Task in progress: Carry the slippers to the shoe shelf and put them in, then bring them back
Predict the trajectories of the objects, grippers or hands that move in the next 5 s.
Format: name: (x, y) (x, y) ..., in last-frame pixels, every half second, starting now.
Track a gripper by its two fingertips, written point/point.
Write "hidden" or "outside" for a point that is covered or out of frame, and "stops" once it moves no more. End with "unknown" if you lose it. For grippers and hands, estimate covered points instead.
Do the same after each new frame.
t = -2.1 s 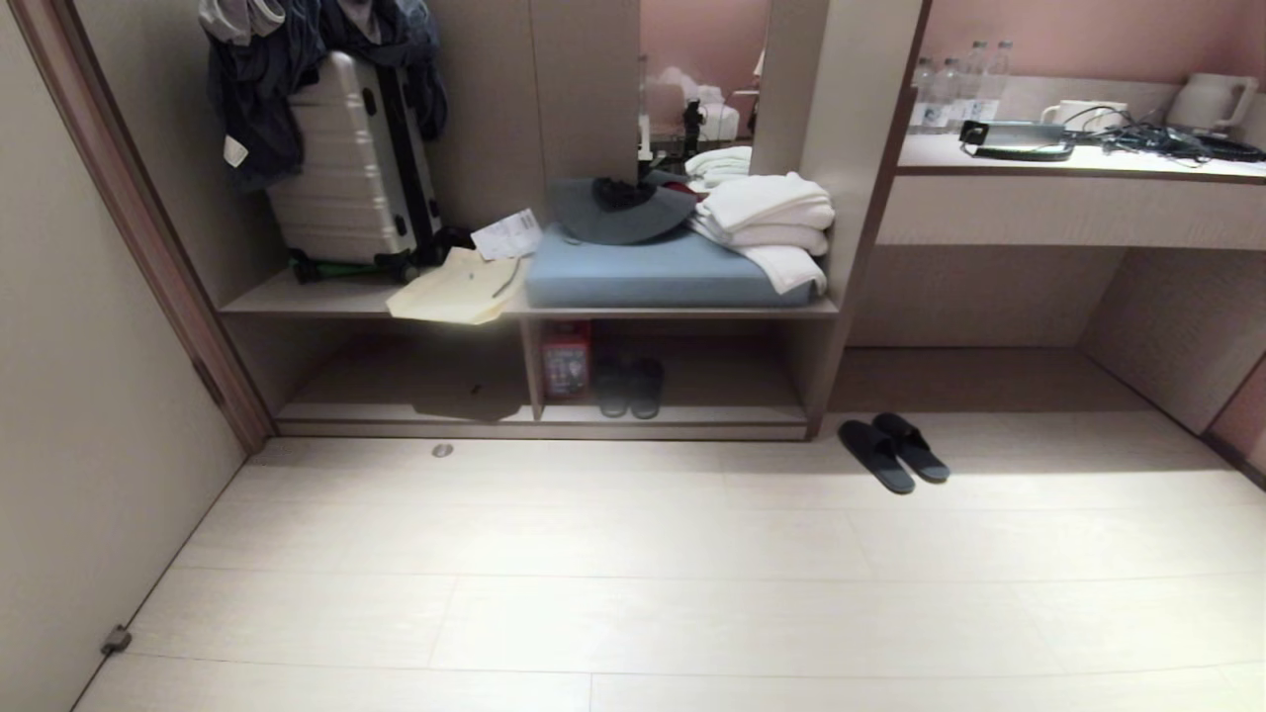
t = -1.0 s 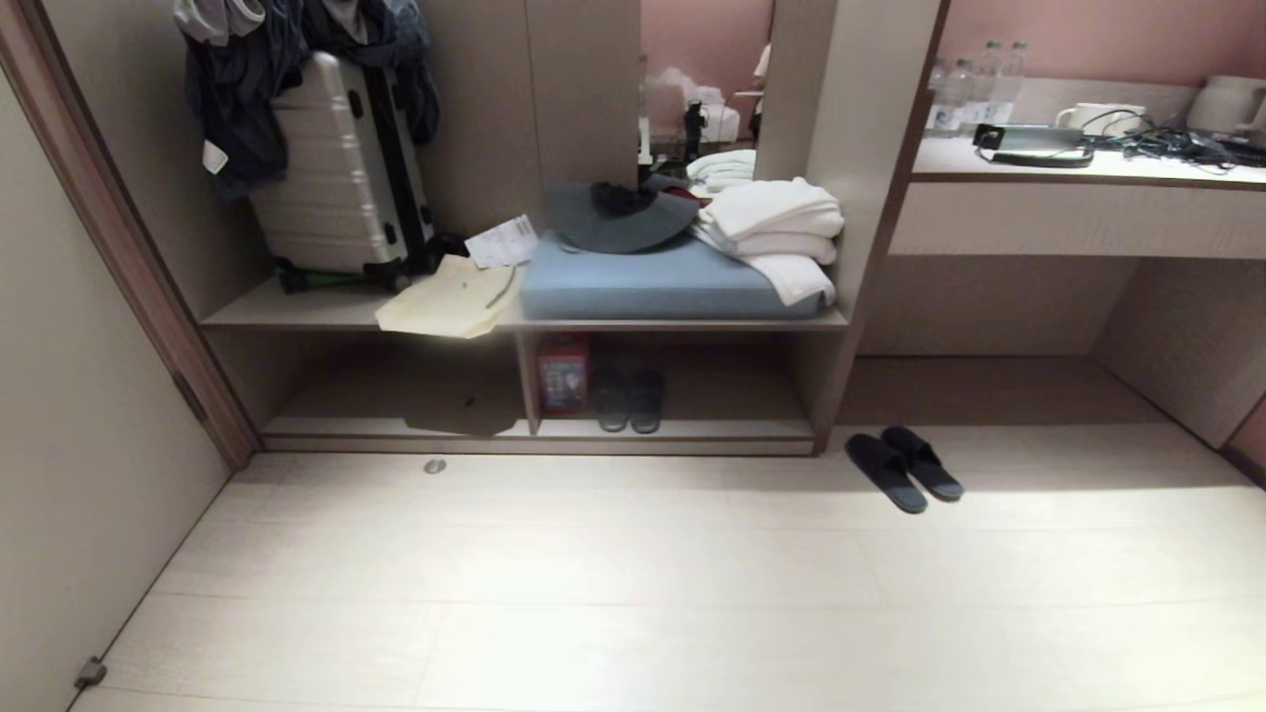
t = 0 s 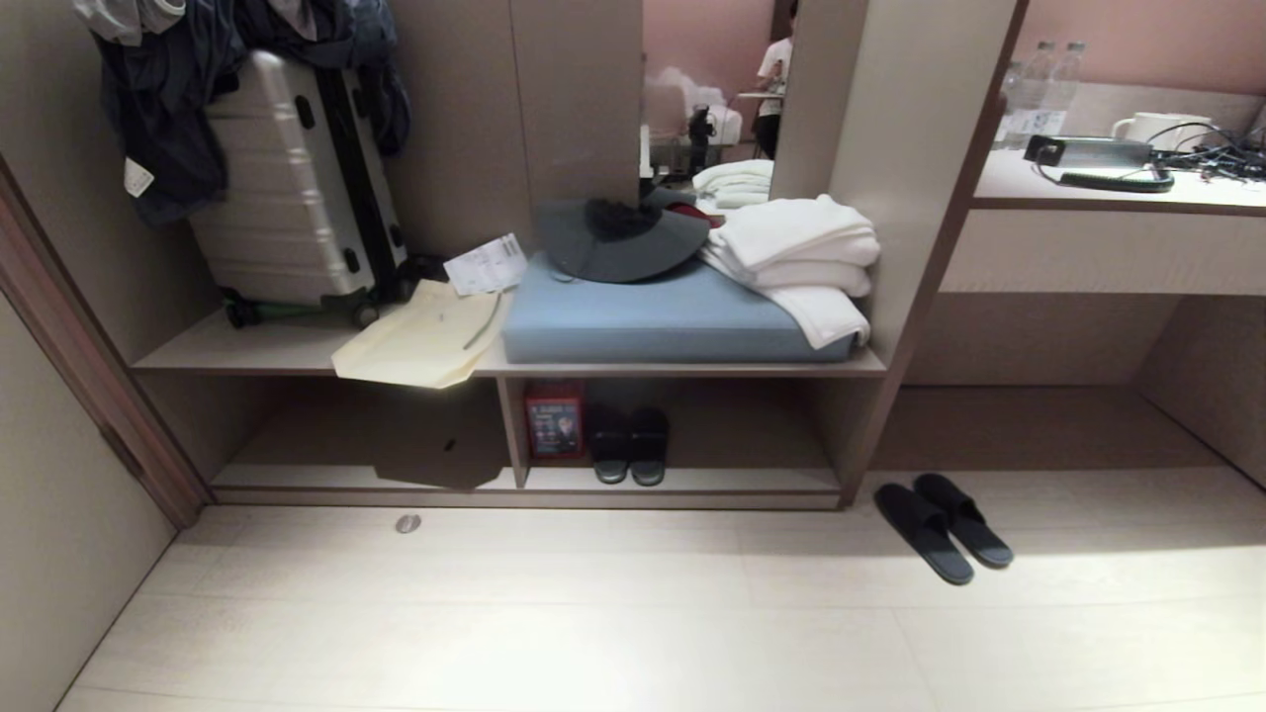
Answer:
black slipper: (922, 532) (945, 569) (969, 611) (991, 645) (983, 655) (952, 655) (903, 657) (854, 660) (804, 663) (780, 661) (778, 643)
black slipper: (963, 520) (988, 554) (1015, 593) (1038, 624) (1031, 634) (1002, 636) (957, 640) (911, 643) (863, 646) (840, 645) (836, 626)

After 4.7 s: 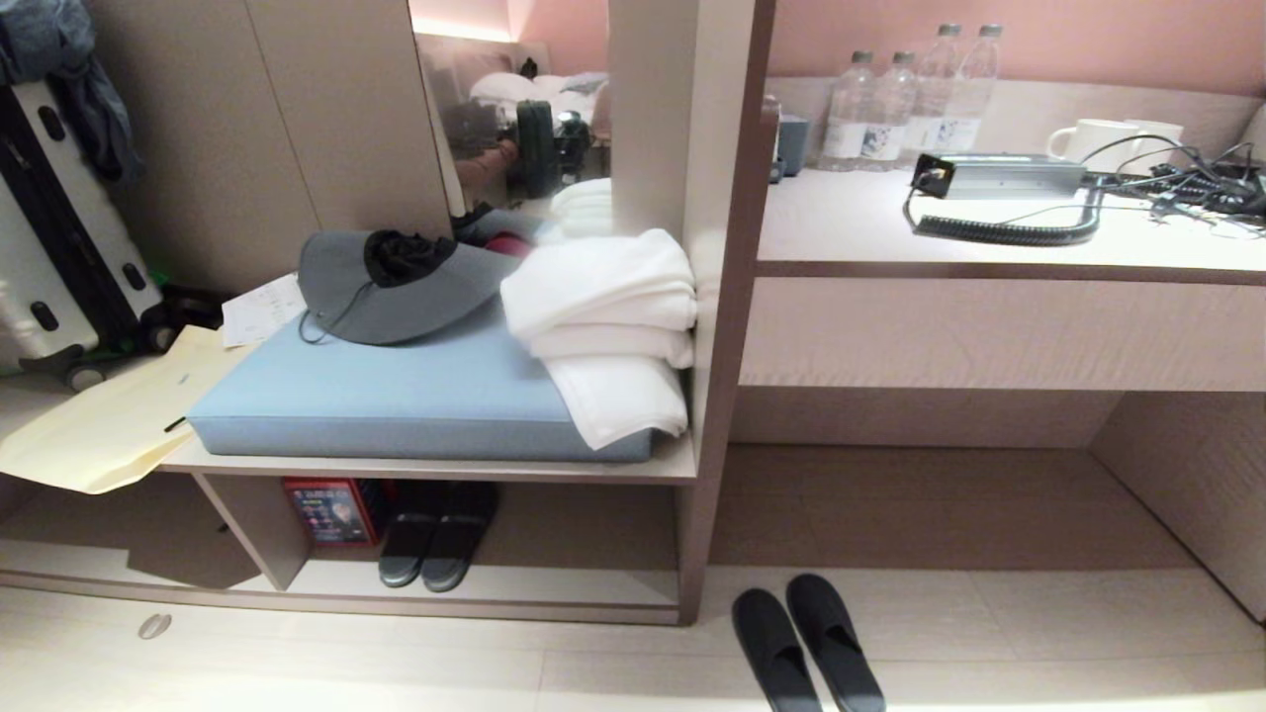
black slipper: (775, 661) (779, 635) (781, 607) (785, 579) (790, 552) (794, 526) (802, 501) (810, 476) (823, 451) (840, 429) (855, 411)
black slipper: (835, 645) (837, 617) (841, 587) (844, 560) (852, 533) (861, 506) (873, 480) (885, 455) (904, 429) (926, 405) (949, 388)

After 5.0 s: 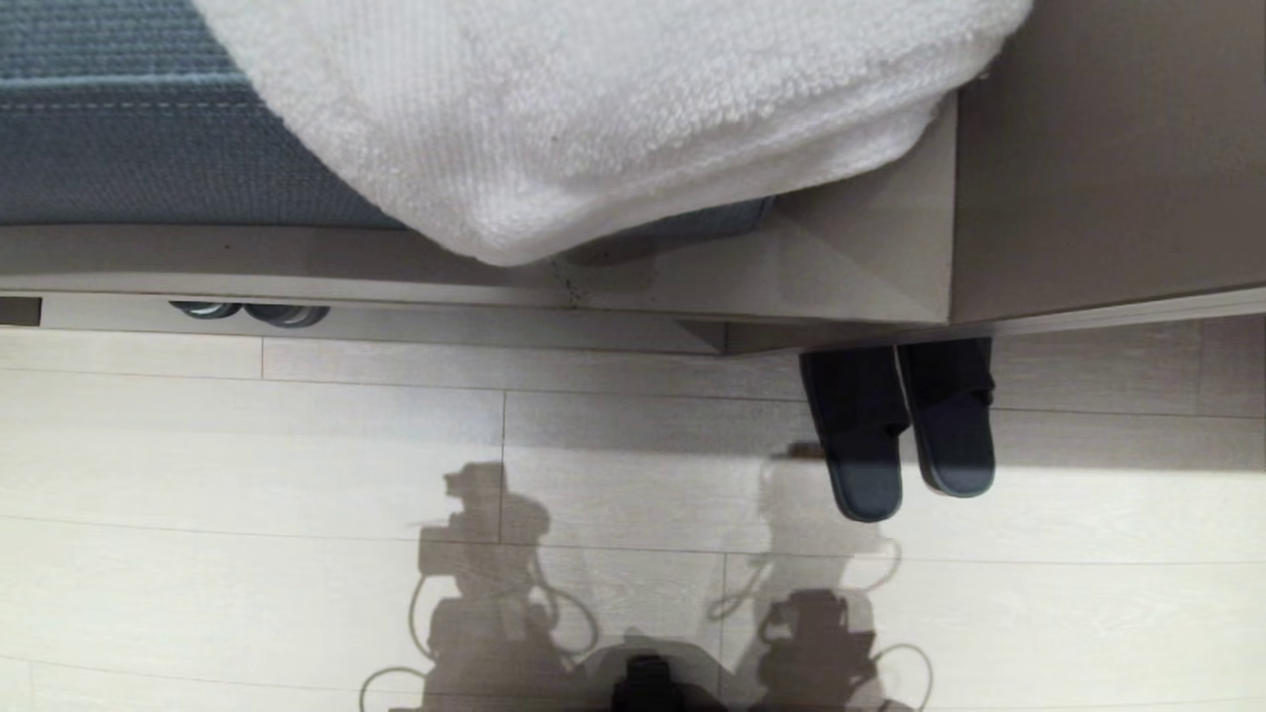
robot's right gripper: outside (1221, 609)/(1225, 608) (1029, 513)/(1032, 512) (962, 497)/(964, 495) (911, 482)/(955, 460) (913, 473)/(983, 443) (898, 440)/(977, 415) (874, 412)/(954, 391) (868, 398)/(948, 377) (877, 387)/(931, 374) (904, 382)/(907, 381)

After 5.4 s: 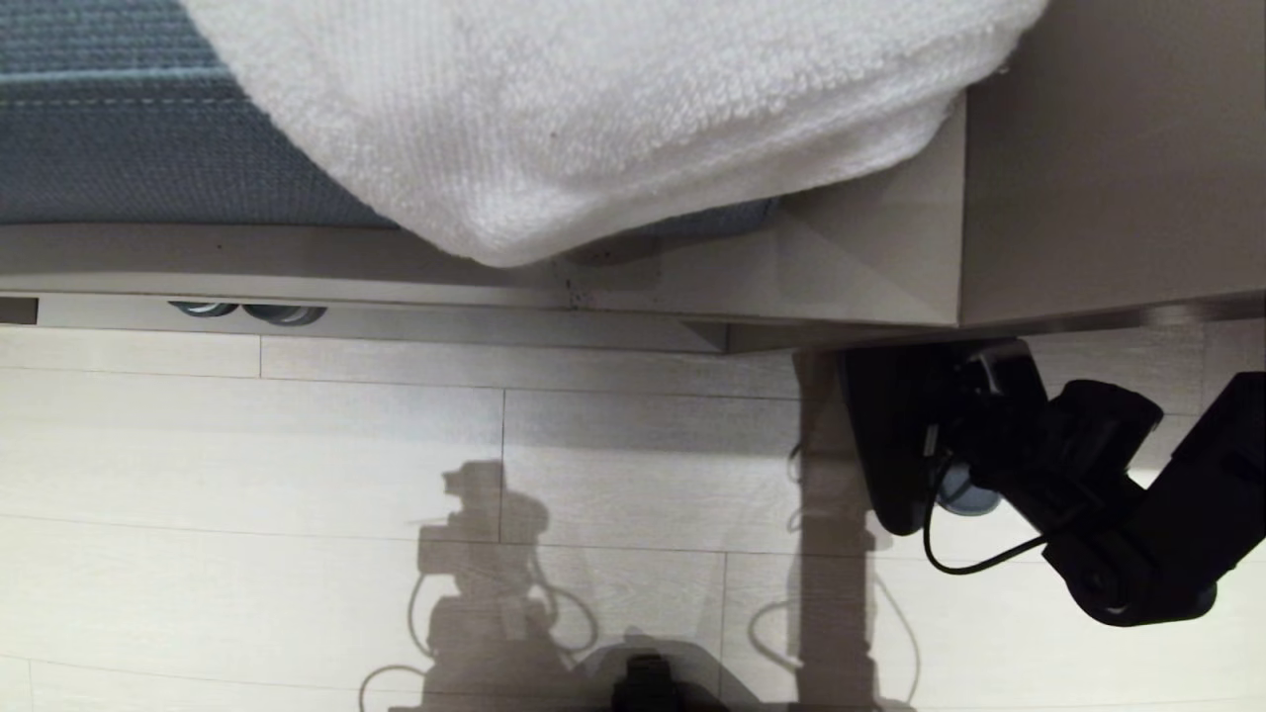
black slipper: (888, 419) (931, 471) (1020, 499) (1112, 526) (1199, 585) (1249, 655) (1246, 673) stops
black slipper: (961, 401) (1021, 448) (1111, 476) (1203, 502) hidden hidden hidden hidden hidden hidden hidden
robot's right gripper: (922, 388)/(925, 387) (965, 441)/(969, 441) (1024, 471)/(1028, 470) (1129, 468)/(1134, 466) outside outside outside stops

